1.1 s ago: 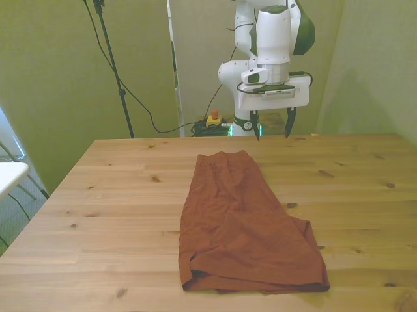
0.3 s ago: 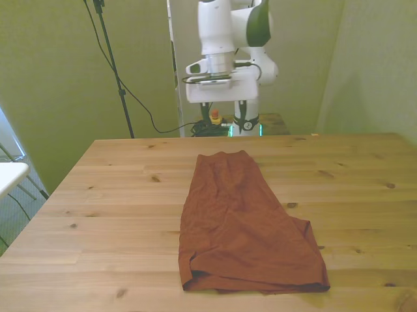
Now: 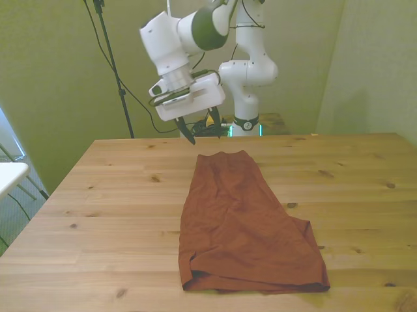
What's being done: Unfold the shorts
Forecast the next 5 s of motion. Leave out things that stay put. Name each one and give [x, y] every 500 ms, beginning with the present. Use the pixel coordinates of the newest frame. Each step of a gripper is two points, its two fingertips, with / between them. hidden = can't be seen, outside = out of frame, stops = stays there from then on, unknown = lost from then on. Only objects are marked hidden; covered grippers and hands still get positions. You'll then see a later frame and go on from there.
rust-orange shorts: [242, 231] [242, 231] [242, 231] [243, 231] [243, 231] [245, 229] [250, 226] [254, 223] [259, 224] stops
gripper: [194, 143]/[217, 137] [183, 164]/[204, 159] [197, 165]/[218, 156] [203, 165]/[221, 157] [208, 163]/[216, 159] [219, 149]/[220, 149] [247, 135]/[247, 135] [275, 137]/[275, 137] [302, 145]/[306, 143] [300, 146]/[313, 139] [333, 163]/[354, 147]

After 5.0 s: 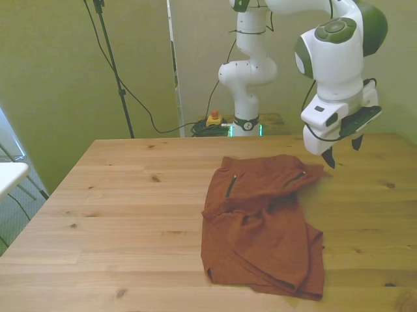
rust-orange shorts: [261, 224] [261, 224] [261, 224] [261, 224] [261, 224] [261, 224] [261, 224] [262, 225] [275, 227] [292, 231] [303, 233]
gripper: [333, 163]/[354, 147] [280, 165]/[313, 154] [199, 193]/[229, 196] [203, 207]/[226, 220] [219, 212]/[237, 221] [220, 218]/[228, 222] [226, 217]/[226, 217] [271, 213]/[271, 213] [345, 232]/[345, 232] [404, 234]/[404, 234] outside

